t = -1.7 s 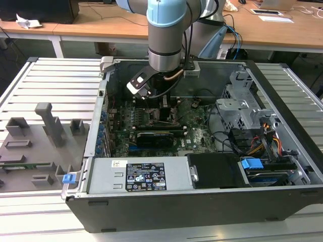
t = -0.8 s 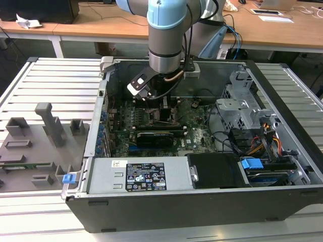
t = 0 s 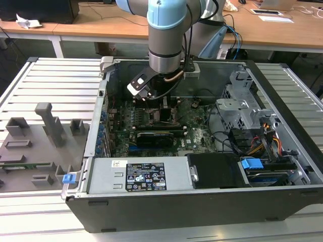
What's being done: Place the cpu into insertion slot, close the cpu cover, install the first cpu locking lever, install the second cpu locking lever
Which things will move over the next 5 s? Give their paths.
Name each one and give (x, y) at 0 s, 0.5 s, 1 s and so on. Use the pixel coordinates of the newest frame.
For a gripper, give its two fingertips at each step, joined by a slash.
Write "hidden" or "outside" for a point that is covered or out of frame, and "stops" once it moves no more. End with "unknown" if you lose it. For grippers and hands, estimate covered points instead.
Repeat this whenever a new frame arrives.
gripper: (163, 123)/(162, 112) (164, 122)/(162, 110) (164, 119)/(163, 111) (163, 114)/(163, 114) (163, 114)/(163, 114) (163, 113)/(163, 113) (163, 113)/(163, 113) (163, 113)/(163, 113) (164, 112)/(164, 112) stops

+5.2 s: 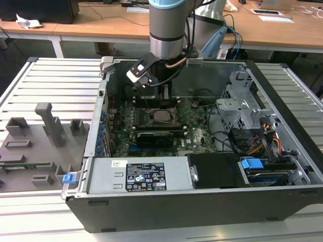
gripper: (164, 109)/(164, 109) (164, 108)/(164, 108) (164, 106)/(164, 106) (164, 106)/(164, 106) (164, 106)/(164, 106) (164, 104)/(164, 104) (164, 102)/(164, 102) (165, 99)/(165, 99) (165, 97)/(165, 97) (165, 94)/(165, 94) (167, 92)/(167, 92)

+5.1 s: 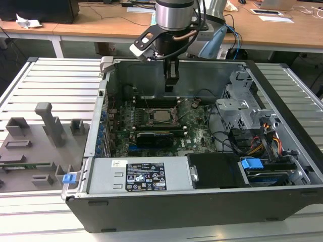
gripper: (168, 92)/(168, 92) (170, 92)/(170, 92) (172, 92)/(172, 92) (175, 92)/(175, 92) (178, 92)/(178, 92) (182, 92)/(182, 92) (185, 92)/(185, 92) (188, 92)/(188, 92) (192, 92)/(192, 92) stops

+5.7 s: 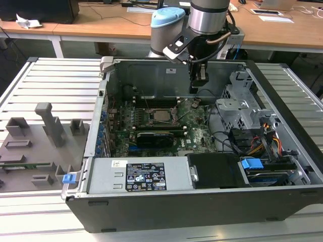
gripper: (193, 93)/(193, 93) (193, 95)/(193, 94) (194, 95)/(194, 95) (196, 96)/(196, 96) (196, 99)/(196, 99) (196, 101)/(196, 100) (196, 102)/(196, 101) (197, 102)/(197, 102) (196, 105)/(196, 105) (195, 105)/(195, 105) (193, 106)/(193, 106)

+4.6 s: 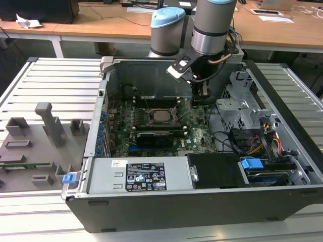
gripper: (195, 106)/(195, 105) (193, 106)/(193, 106) (192, 106)/(192, 106) (191, 106)/(191, 106) (190, 106)/(190, 106) (189, 106)/(189, 106) (189, 106)/(189, 106) stops

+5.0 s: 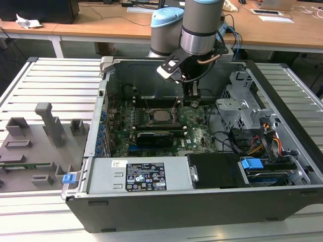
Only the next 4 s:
metal CPU socket cover: (177, 108) (177, 108) (176, 107) (175, 107) (175, 107) (175, 107) (174, 107) (172, 109) (162, 115)
gripper: (187, 106)/(187, 106) (186, 106)/(186, 106) (185, 106)/(185, 106) (184, 106)/(184, 106) (184, 106)/(184, 106) (183, 106)/(183, 106) (182, 106)/(182, 106) (181, 106)/(181, 106) (179, 106)/(179, 106)

